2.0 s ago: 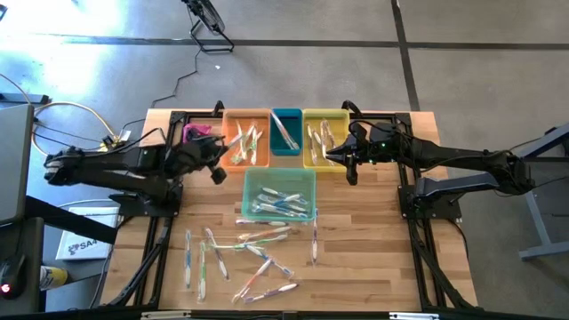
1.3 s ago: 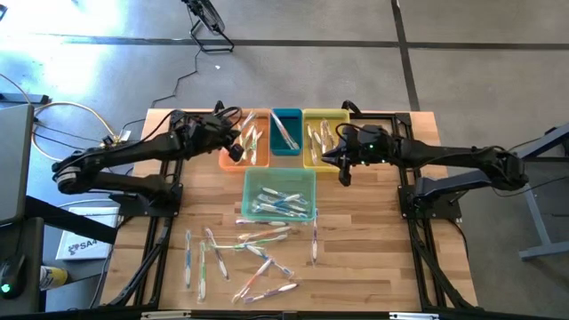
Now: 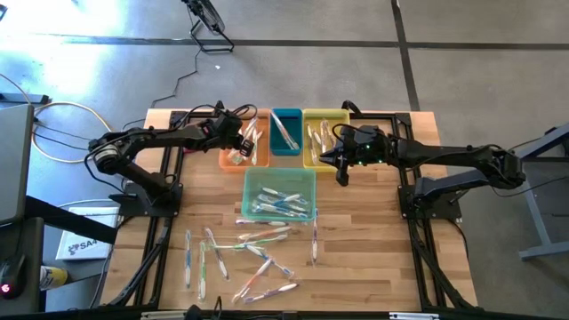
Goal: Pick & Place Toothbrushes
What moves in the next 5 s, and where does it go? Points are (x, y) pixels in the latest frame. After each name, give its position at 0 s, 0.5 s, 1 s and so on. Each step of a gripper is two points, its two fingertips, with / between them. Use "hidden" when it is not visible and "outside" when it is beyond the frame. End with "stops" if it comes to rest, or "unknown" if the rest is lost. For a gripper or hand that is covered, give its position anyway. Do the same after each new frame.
robot's left gripper: (243, 138)/(243, 138) (242, 135)/(245, 137) (242, 135)/(246, 137) (247, 130)/(251, 133) (262, 137)/(265, 140) (262, 156)/(264, 161) (264, 185)/(264, 191) (263, 189)/(263, 194) (259, 213)/(258, 218) (241, 220)/(241, 226) (233, 234)/(233, 240)
robot's right gripper: (319, 159)/(320, 156) (319, 159)/(320, 156) (320, 159)/(320, 156) (334, 153)/(335, 150) (351, 146)/(352, 143) (355, 148)/(356, 145) stops

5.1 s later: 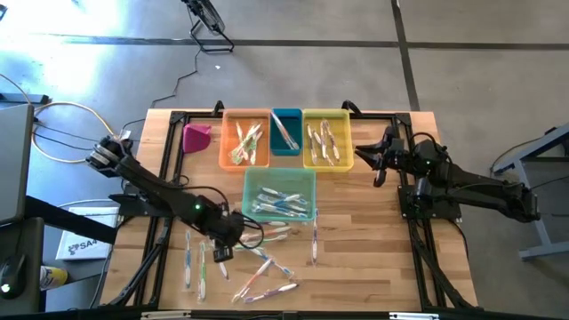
wrapped green toothbrush: (236, 247) (236, 247) (236, 247) (236, 248) (236, 249) (236, 248) (236, 241) (234, 232) (230, 210) (235, 173) (239, 142)
robot's left gripper: (232, 236)/(232, 241) (233, 240)/(233, 245) (233, 242)/(233, 248) (233, 245)/(234, 250) (233, 247)/(233, 251) (233, 249)/(233, 251) (235, 248)/(235, 249) (238, 234)/(238, 235) (238, 214)/(239, 215) (242, 179)/(242, 179) (244, 146)/(245, 146)

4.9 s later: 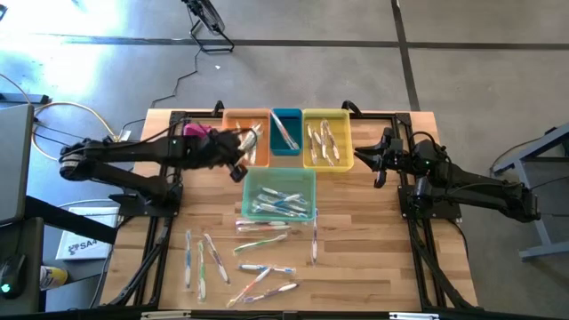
wrapped green toothbrush: (239, 144) (241, 134) (241, 126) (238, 127) (240, 135) stops
robot's left gripper: (243, 152)/(244, 153) (242, 132)/(242, 132) (242, 130)/(243, 130) (238, 129)/(239, 130) (236, 128)/(240, 129) (238, 124)/(243, 127) (241, 128)/(243, 130) (239, 143)/(239, 143) (250, 178)/(250, 178) (257, 205)/(257, 205) (255, 217)/(255, 217)

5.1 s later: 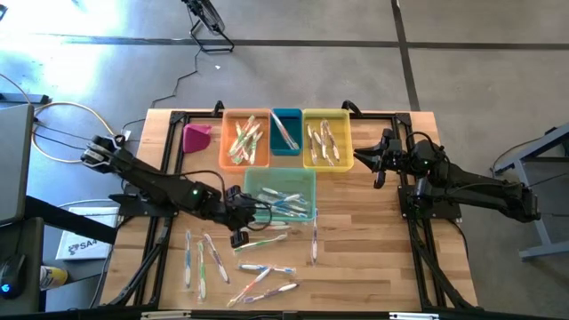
wrapped green toothbrush: (260, 244) (260, 244) (260, 244) (260, 244) (260, 244) (260, 244) (260, 244) (260, 244) (260, 244) (262, 242) (270, 229)
robot's left gripper: (255, 219)/(255, 219) (253, 235)/(253, 235) (252, 234)/(253, 237) (242, 235)/(245, 241) (248, 242)/(250, 249) (249, 242)/(251, 249) (252, 239)/(254, 245) (254, 241)/(256, 248) (254, 246)/(254, 247) (254, 248)/(254, 250) (262, 236)/(262, 237)

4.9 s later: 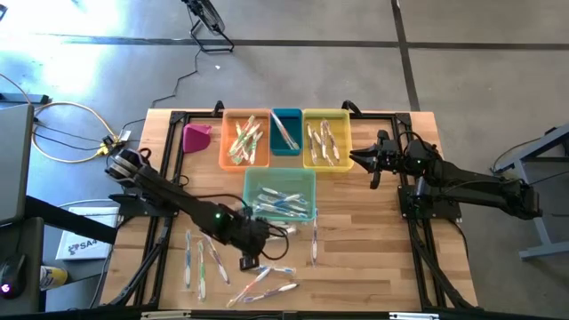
wrapped green toothbrush: (269, 235) (271, 206) (267, 175) (256, 146) (248, 133) (247, 131) (246, 131) (247, 139) stops
robot's left gripper: (260, 241)/(260, 243) (265, 209)/(265, 211) (257, 172)/(257, 174) (241, 153)/(242, 155) (240, 136)/(241, 137) (244, 132)/(245, 132) (244, 137)/(245, 138) (243, 136)/(247, 138) (246, 130)/(248, 131) (248, 133)/(248, 133) (246, 153)/(246, 153)

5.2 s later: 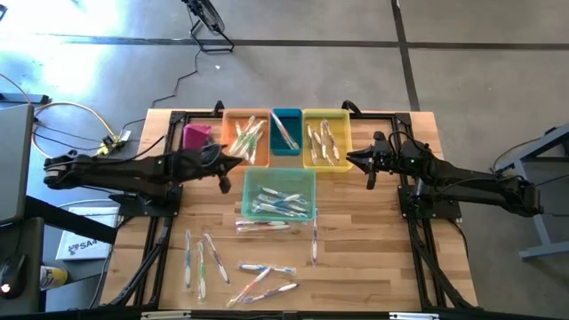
robot's left gripper: (243, 159)/(243, 159) (242, 179)/(242, 179) (237, 202)/(237, 202) (223, 227)/(223, 227) (209, 252)/(209, 252) (208, 266)/(208, 266) (205, 265)/(210, 265) (210, 261)/(220, 260) (214, 267)/(223, 266) stops

